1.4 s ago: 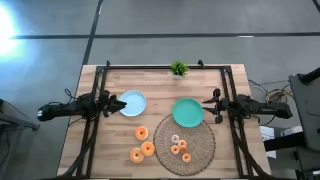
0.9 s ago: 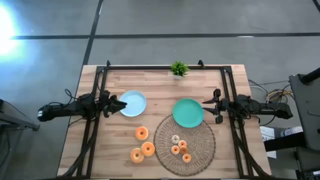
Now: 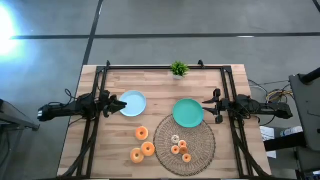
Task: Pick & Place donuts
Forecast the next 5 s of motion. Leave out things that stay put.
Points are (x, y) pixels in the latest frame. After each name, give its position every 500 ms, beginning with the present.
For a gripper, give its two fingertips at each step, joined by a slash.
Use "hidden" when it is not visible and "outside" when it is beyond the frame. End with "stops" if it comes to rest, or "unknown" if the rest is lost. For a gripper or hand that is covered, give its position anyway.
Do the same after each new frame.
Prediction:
robot's right gripper: (202, 108)/(202, 104) (202, 102)/(201, 102) (202, 102)/(201, 102) (196, 115)/(198, 114) (192, 132)/(193, 127) (187, 149)/(184, 143) (182, 152)/(181, 145) (183, 154)/(182, 147) (183, 154)/(182, 148) (186, 150)/(186, 149) (181, 120)/(181, 119)

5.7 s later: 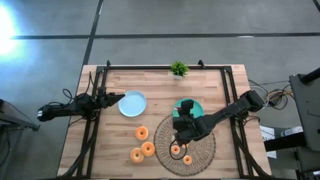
small pink-frosted donut: (178, 109) (178, 105) (175, 96) stops
robot's left gripper: (125, 95)/(124, 96) (125, 94)/(123, 94) (133, 94)/(132, 92) (152, 95)/(151, 94) (166, 99)/(164, 98) (169, 97)/(167, 95) (170, 97)/(169, 95) (171, 97)/(170, 95) (172, 98)/(171, 97) stops
robot's right gripper: (178, 109)/(178, 109) (177, 104)/(177, 104) (175, 96)/(175, 96) (169, 97)/(169, 96) (173, 98)/(173, 98) stops

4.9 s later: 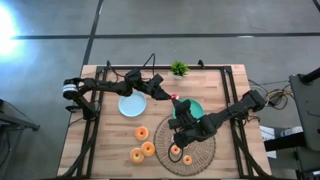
small pink-frosted donut: (174, 98) (174, 97) (174, 96) (178, 106) (179, 111) (179, 111) (177, 108) stops
robot's left gripper: (172, 99)/(171, 97) (171, 97)/(171, 97) (172, 97)/(172, 97) (176, 109)/(176, 109) (179, 108)/(181, 110) (176, 101)/(178, 104) (163, 102)/(163, 106) (145, 107)/(146, 110) stops
robot's right gripper: (173, 99)/(173, 98) (172, 101)/(172, 99) (181, 114)/(184, 108) (190, 109)/(195, 106) (191, 108)/(196, 105) (191, 108)/(196, 104) (193, 124)/(194, 118) (189, 156)/(188, 150) (187, 170)/(187, 164) (187, 168)/(187, 163) (187, 166)/(187, 161)

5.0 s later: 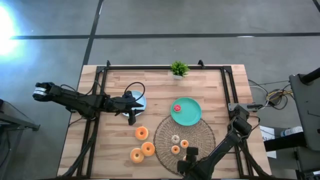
small yellow donut: (187, 159) (187, 158) (183, 146) (178, 132) (175, 114) (172, 96) (171, 93) (171, 94) (170, 96) (170, 102) (177, 112)
robot's left gripper: (143, 106)/(144, 109) (143, 106)/(144, 109) (143, 106)/(144, 110) (147, 105)/(147, 108) (151, 100)/(152, 104) (162, 95)/(164, 101) (168, 92)/(170, 98) (169, 92)/(171, 97) (170, 95)/(170, 95) (170, 102)/(170, 102) (176, 113)/(176, 113)
robot's right gripper: (187, 166)/(187, 161) (186, 165)/(187, 163) (184, 159)/(184, 159) (177, 131)/(177, 131) (173, 97)/(173, 97) (171, 93)/(171, 93) (171, 93)/(171, 93) (171, 94)/(171, 94) (171, 96)/(172, 97) (180, 98)/(185, 98) (187, 93)/(193, 92)

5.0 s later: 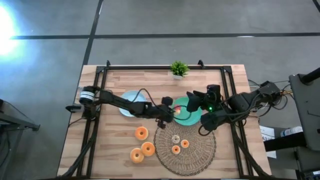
small orange donut with pale frosting: (185, 144) (185, 144) (185, 144) (185, 144) (185, 144) hidden (185, 144) (185, 144) hidden hidden (184, 112)
robot's left gripper: (176, 113)/(176, 113) (179, 113)/(179, 113) (178, 113)/(177, 115) (174, 111)/(173, 115) (153, 114)/(152, 118) (141, 112)/(141, 116) (141, 111)/(141, 116) (141, 111)/(141, 116) (141, 111)/(141, 116) (141, 111)/(141, 116) (149, 109)/(149, 114)
robot's right gripper: (187, 93)/(193, 92) (188, 94)/(194, 93) (189, 95)/(195, 94) (190, 95)/(196, 93) (188, 109)/(193, 105) (187, 148)/(188, 140) (184, 154)/(185, 148) (184, 150)/(185, 145) (183, 149)/(184, 145) (184, 146)/(184, 146) (183, 118)/(183, 118)

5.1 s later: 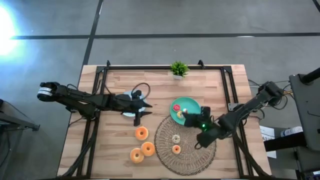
small orange donut with pale frosting: (184, 112) (177, 100) (175, 101) (175, 100) (175, 100) (174, 100) (172, 100) (177, 107) hidden hidden hidden
robot's left gripper: (152, 107)/(153, 112) (162, 104)/(162, 109) (172, 99)/(173, 105) (173, 101)/(174, 106) (175, 100)/(176, 105) (175, 102)/(175, 102) (172, 101)/(172, 101) (179, 107)/(179, 107) (180, 100)/(180, 100) (181, 101)/(181, 102) (178, 100)/(177, 103)
robot's right gripper: (183, 112)/(183, 112) (176, 100)/(176, 100) (174, 101)/(174, 101) (175, 99)/(175, 99) (175, 99)/(175, 99) (173, 102)/(174, 102) (181, 103)/(183, 102) (190, 94)/(192, 93) (194, 91)/(196, 90) (199, 88)/(201, 86) (199, 88)/(201, 86)

